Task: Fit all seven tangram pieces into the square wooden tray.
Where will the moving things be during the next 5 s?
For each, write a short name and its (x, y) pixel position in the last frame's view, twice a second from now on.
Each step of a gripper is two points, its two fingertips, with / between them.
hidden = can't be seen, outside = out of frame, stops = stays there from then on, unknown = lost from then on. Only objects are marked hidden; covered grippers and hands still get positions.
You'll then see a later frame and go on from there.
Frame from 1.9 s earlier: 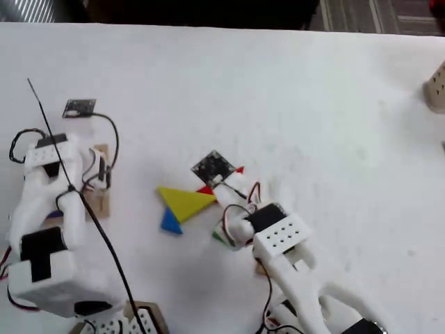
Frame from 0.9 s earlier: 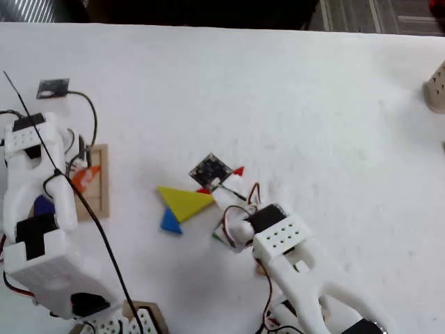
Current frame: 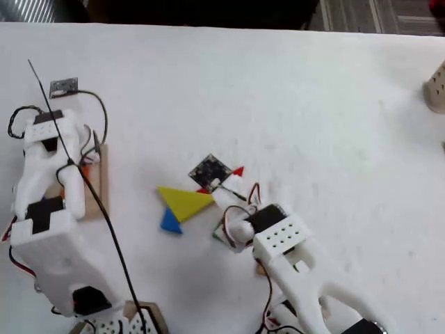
orange parallelogram: (76, 178) (74, 180) (75, 180) (81, 189) (82, 190) (83, 191) (85, 193) (86, 195) (86, 196) (86, 194) (85, 191)
left gripper: (75, 168)/(90, 164) (75, 168)/(90, 164) (68, 170)/(82, 164) (73, 180)/(86, 175) (76, 180)/(89, 177) (80, 181)/(94, 178) (87, 181)/(101, 180) (81, 187)/(95, 186) (71, 201)/(85, 199) (65, 208)/(79, 206) (58, 194)/(73, 192)

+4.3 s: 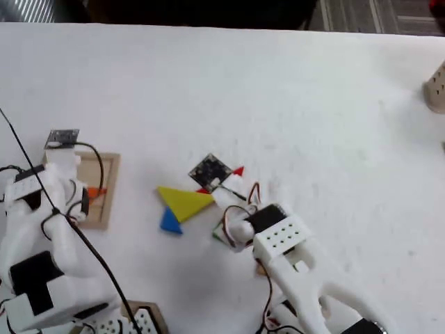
orange parallelogram: (86, 196) (85, 192) (84, 189) (84, 189) (86, 198) (86, 198) (84, 200) (81, 202) (81, 204) (80, 203) (78, 199)
left gripper: (68, 214)/(82, 212) (61, 200)/(75, 198) (54, 186)/(69, 183) (64, 180)/(79, 177) (70, 193)/(84, 191) (76, 190)/(91, 190) (80, 193)/(94, 193) (82, 198)/(96, 198) (76, 205)/(90, 204) (69, 216)/(82, 214) (57, 208)/(71, 205)

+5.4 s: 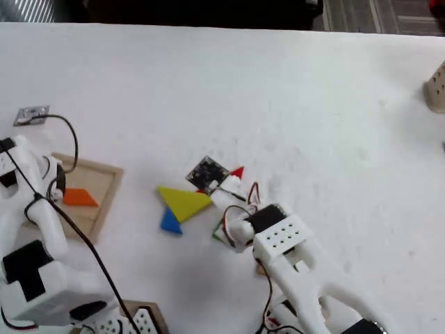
orange parallelogram: (76, 197) (75, 203) (73, 210) (71, 215) (70, 215) (68, 216) (68, 219) (69, 223) stops
left gripper: (47, 199)/(61, 195) (55, 199)/(69, 196) (63, 200)/(77, 197) (68, 200)/(82, 197) (63, 200)/(77, 197) (58, 200)/(72, 196) (45, 199)/(59, 195) (30, 198)/(44, 193) (22, 191)/(36, 188) (24, 183)/(38, 183) (28, 178)/(41, 180)

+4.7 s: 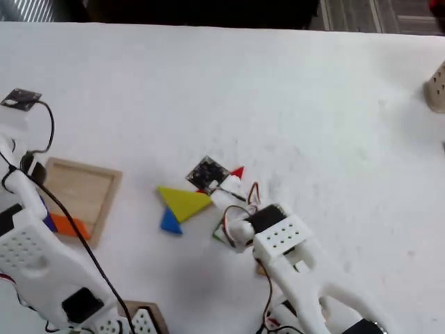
square wooden tray: (72, 202) (72, 202) (79, 205) (98, 204) (114, 195) (117, 192) stops
orange parallelogram: (69, 225) (69, 225) (78, 227) (101, 224) (119, 214) (123, 212) stops
purple triangle: (42, 216) (42, 217) (51, 223) (74, 228) (92, 218) (95, 214) stops
left gripper: (25, 180)/(39, 181) (29, 178)/(43, 180) (38, 185)/(50, 186) (55, 192)/(66, 192) (73, 184)/(85, 182) (73, 172)/(85, 170) (71, 187)/(86, 185) (65, 231)/(80, 228) (37, 257)/(51, 250) (18, 261)/(31, 250) (15, 261)/(28, 250)
right gripper: (225, 236)/(236, 226) (225, 236)/(236, 226) (225, 236)/(236, 226) (225, 236)/(236, 226) (225, 236)/(236, 226) (225, 236)/(236, 226) (225, 236)/(236, 226) (225, 236)/(236, 226) (209, 238)/(219, 227) (181, 248)/(189, 235) (174, 247)/(184, 231)

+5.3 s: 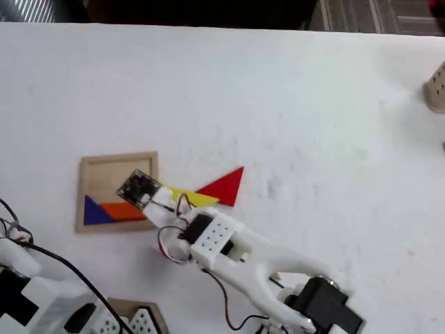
yellow triangle: (185, 202) (185, 200) (186, 198) (186, 194) (186, 194) hidden hidden hidden (190, 192) (192, 182) (191, 181)
right gripper: (174, 245)/(184, 227) (166, 240)/(178, 220) (164, 239)/(177, 218) (160, 236)/(174, 214) (159, 232)/(174, 211) (164, 226)/(179, 207) (166, 223)/(181, 205) (163, 223)/(178, 205) (160, 223)/(175, 205) (165, 219)/(179, 202) (162, 222)/(175, 206)

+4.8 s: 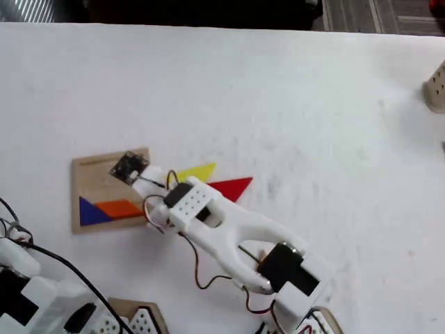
yellow triangle: (191, 181) (191, 181) (192, 181) (194, 180) (195, 180) (199, 175) stops
right gripper: (162, 223)/(175, 206) (162, 222)/(175, 206) (165, 218)/(177, 205) (159, 214)/(171, 202) (152, 215)/(165, 204) (161, 205)/(174, 196) (159, 207)/(172, 197) (163, 205)/(176, 195) (164, 203)/(175, 192) (147, 200)/(157, 188) (127, 196)/(136, 183)

